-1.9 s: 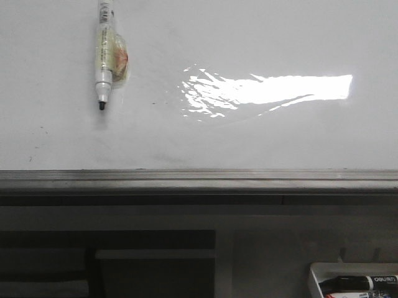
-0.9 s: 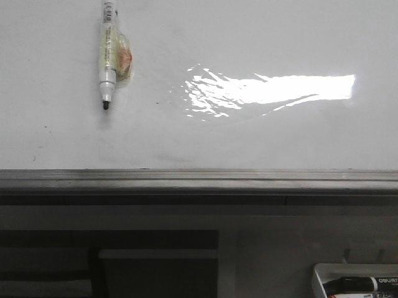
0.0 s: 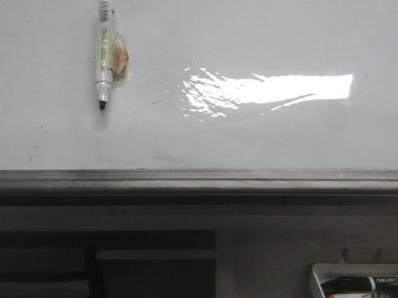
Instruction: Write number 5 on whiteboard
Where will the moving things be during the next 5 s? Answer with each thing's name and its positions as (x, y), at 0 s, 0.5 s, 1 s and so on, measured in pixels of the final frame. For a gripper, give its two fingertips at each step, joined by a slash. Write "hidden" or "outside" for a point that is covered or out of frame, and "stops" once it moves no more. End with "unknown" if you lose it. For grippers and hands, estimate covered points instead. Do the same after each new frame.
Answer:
white marker with taped red magnet: (105, 52) (105, 52) (105, 52) (105, 52) (108, 52) (124, 74) (146, 94) (159, 83) (167, 85) (172, 86) (175, 81)
left gripper: outside outside outside outside (124, 87)/(96, 93) (120, 120)/(101, 110) (109, 160)/(98, 125) (110, 155)/(103, 109) (119, 159)/(112, 108) (123, 165)/(116, 110) (125, 159)/(117, 104)
right gripper: outside outside outside outside outside outside (356, 18)/(370, 3) (265, 28)/(284, 10) (183, 70)/(205, 49) (157, 102)/(177, 77) (158, 100)/(176, 75)

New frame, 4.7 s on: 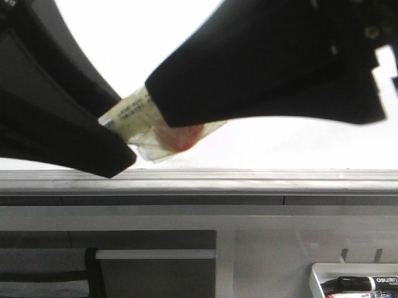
white marker with taped red magnet: (174, 86) (175, 77) (251, 50) (255, 46) (236, 37) (253, 5) hidden hidden hidden hidden hidden
left gripper: (124, 167)/(117, 110) (125, 153)/(117, 99) outside outside outside outside outside outside outside outside outside
right gripper: (159, 104)/(177, 79) (158, 97)/(176, 71) (259, 49)/(273, 32) (267, 39)/(280, 25) (238, 30)/(250, 19) outside outside outside outside outside outside

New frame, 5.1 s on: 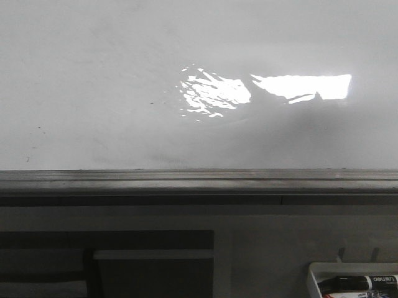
white marker with taped red magnet: hidden (231, 0) (215, 0) (216, 0) (220, 7) (219, 17) (213, 52) (252, 57) (197, 69) (204, 24) (222, 5)
right gripper: outside outside outside outside outside (215, 11)/(234, 10) (208, 43)/(229, 42) (245, 50)/(267, 47) (188, 63)/(211, 62) outside (224, 3)/(243, 0)

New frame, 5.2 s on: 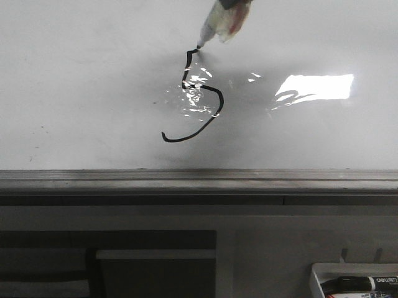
white marker with taped red magnet: (227, 9) (220, 16) (228, 16) (297, 17) (292, 0) hidden (159, 0) (172, 36) (170, 68) (141, 47) (135, 43)
left gripper: outside outside outside outside outside outside outside outside (105, 54)/(120, 16) (111, 81)/(113, 31) (118, 104)/(104, 36)
right gripper: (224, 3)/(243, 0) (213, 11)/(234, 9) (221, 11)/(243, 9) (292, 9)/(314, 6) outside outside outside outside (160, 73)/(182, 56) (130, 44)/(153, 32) (123, 37)/(148, 28)

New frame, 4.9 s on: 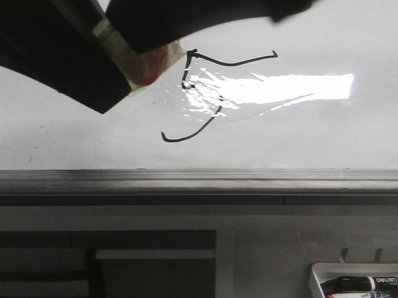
white marker with taped red magnet: (134, 40) (140, 47) (139, 38) (126, 49) (129, 48) (131, 46) (134, 48) (136, 51) (135, 53) (133, 55) (132, 55)
left gripper: (117, 101)/(103, 34) (123, 106)/(109, 41) (137, 92)/(117, 46) (131, 102)/(111, 75) (139, 91)/(116, 77) (147, 81)/(122, 79) (154, 76)/(128, 81) (161, 75)/(133, 82) (171, 62)/(124, 79) outside outside
right gripper: (122, 35)/(146, 26) (130, 45)/(154, 32) (138, 51)/(163, 22) outside outside outside outside outside outside outside outside

